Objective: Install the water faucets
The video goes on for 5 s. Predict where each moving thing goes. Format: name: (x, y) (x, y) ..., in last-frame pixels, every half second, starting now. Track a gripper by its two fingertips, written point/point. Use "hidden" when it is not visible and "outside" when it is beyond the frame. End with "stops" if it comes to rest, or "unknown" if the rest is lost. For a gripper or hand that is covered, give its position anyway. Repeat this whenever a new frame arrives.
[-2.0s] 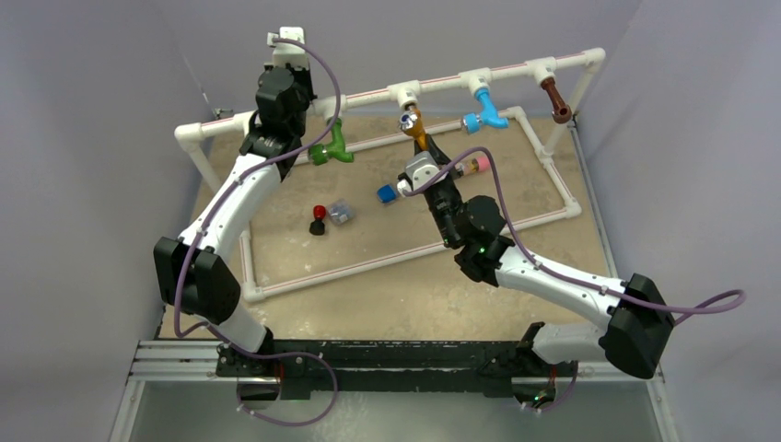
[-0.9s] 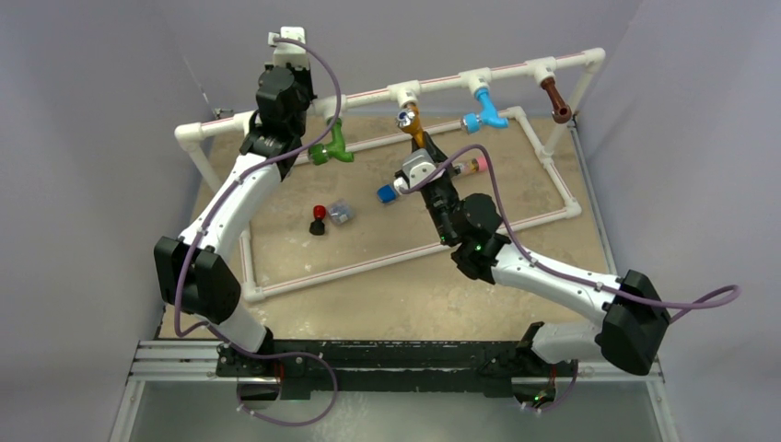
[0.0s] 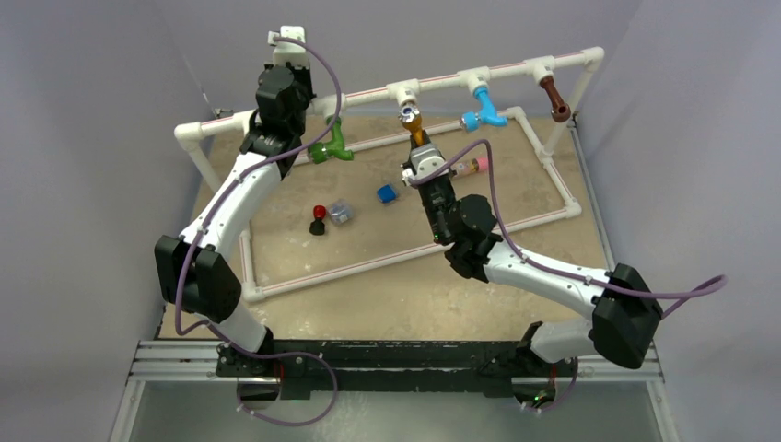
robot's right gripper: (414, 133)/(420, 130) (414, 131)/(421, 130) (415, 130)/(421, 130) (415, 130)/(420, 132) (414, 130)/(417, 133) (414, 132)/(414, 135) (413, 132)/(412, 136) (408, 130)/(407, 140) (402, 132)/(401, 148) (429, 145)/(441, 156) (441, 152)/(477, 139)

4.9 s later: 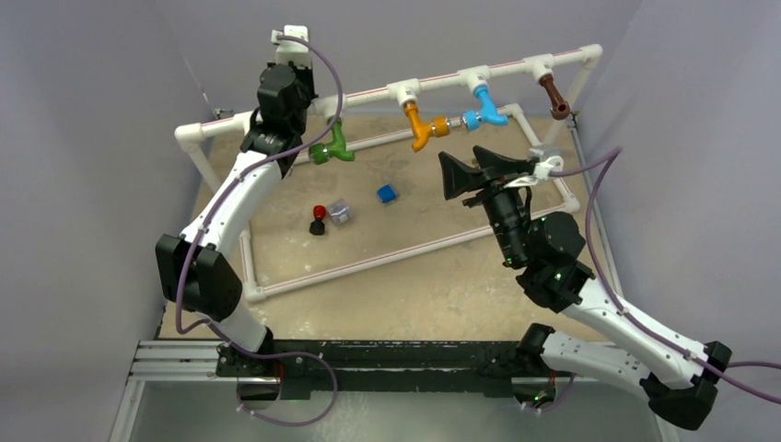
orange faucet: (426, 127) (426, 127) (426, 127) (426, 127) (426, 127) (425, 128) (421, 130) (417, 132) stops
robot's right gripper: (443, 151)/(474, 145) (434, 160)/(465, 132) (426, 157)/(440, 133) (418, 142)/(426, 121) (420, 128)/(423, 119) (421, 127)/(425, 121) (414, 129)/(422, 124) (413, 129)/(422, 128) (411, 131)/(417, 133) stops

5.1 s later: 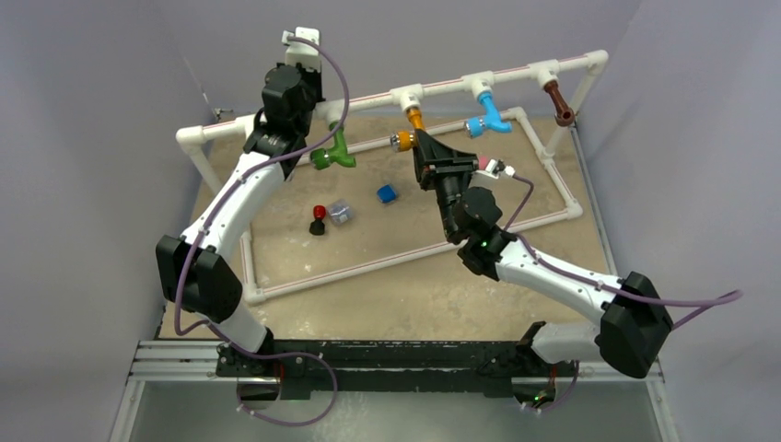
robot's right gripper: (417, 131)/(415, 137) (425, 124)/(417, 142) (429, 132)/(431, 150) (444, 150)/(470, 149) (434, 163)/(469, 138) (420, 160)/(438, 132) (410, 152)/(417, 129) (406, 141)/(410, 128) (407, 136)/(413, 126) (402, 132)/(418, 125) (410, 126)/(425, 127)

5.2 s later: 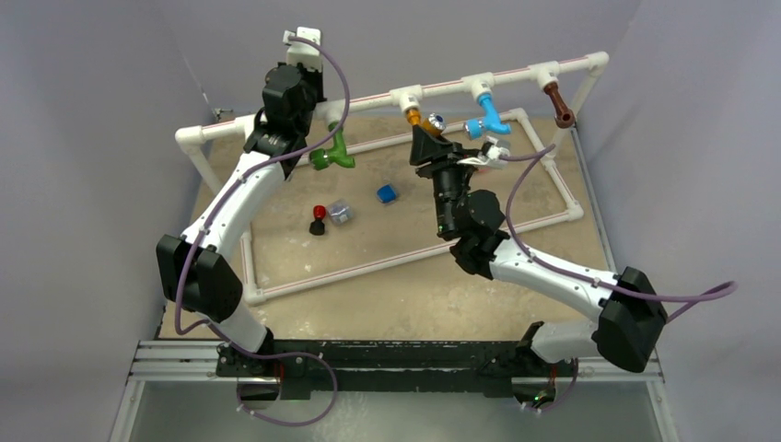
robot's right gripper: (415, 126)/(427, 129) (423, 128)/(425, 135) (426, 129)/(422, 138) (408, 139)/(401, 157) (418, 145)/(420, 165) (430, 160)/(459, 158) (437, 165)/(472, 138) (432, 149)/(449, 125) (421, 139)/(428, 122) (423, 130)/(428, 123) (416, 131)/(426, 127)

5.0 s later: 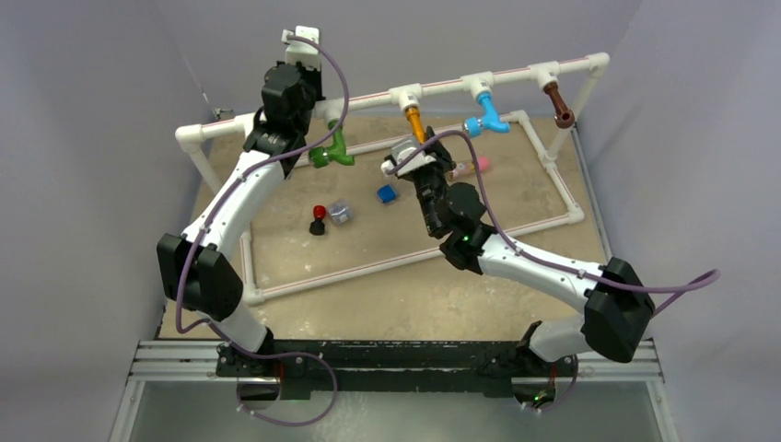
robot's right gripper: (417, 131)/(427, 126) (405, 131)/(414, 131) (408, 133)/(411, 136) (411, 133)/(409, 137) (414, 138)/(405, 147) (425, 141)/(419, 152) (441, 136)/(460, 138) (435, 142)/(474, 119) (417, 157)/(439, 126) (411, 145)/(426, 122) (413, 131)/(417, 126)

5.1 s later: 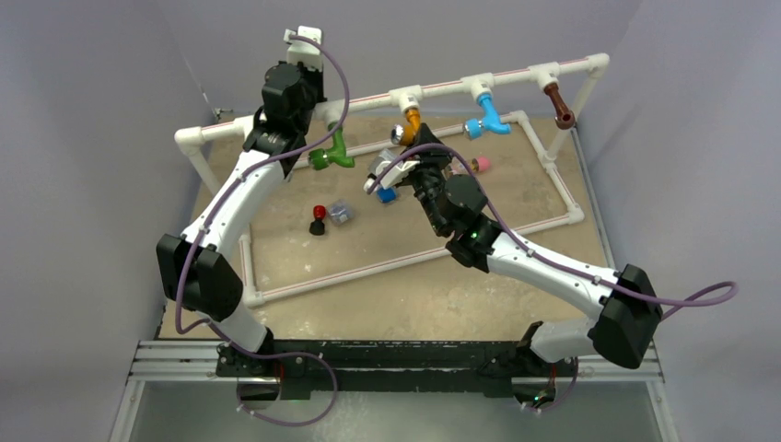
orange faucet: (410, 132) (414, 128) (422, 131) (425, 137) stops
robot's right gripper: (413, 131)/(418, 125) (408, 131)/(419, 127) (408, 131)/(416, 133) (412, 133)/(413, 138) (414, 134)/(412, 139) (414, 135)/(409, 148) (421, 147)/(429, 159) (432, 152)/(466, 148) (420, 167)/(450, 139) (413, 153)/(430, 131) (411, 135)/(416, 129)

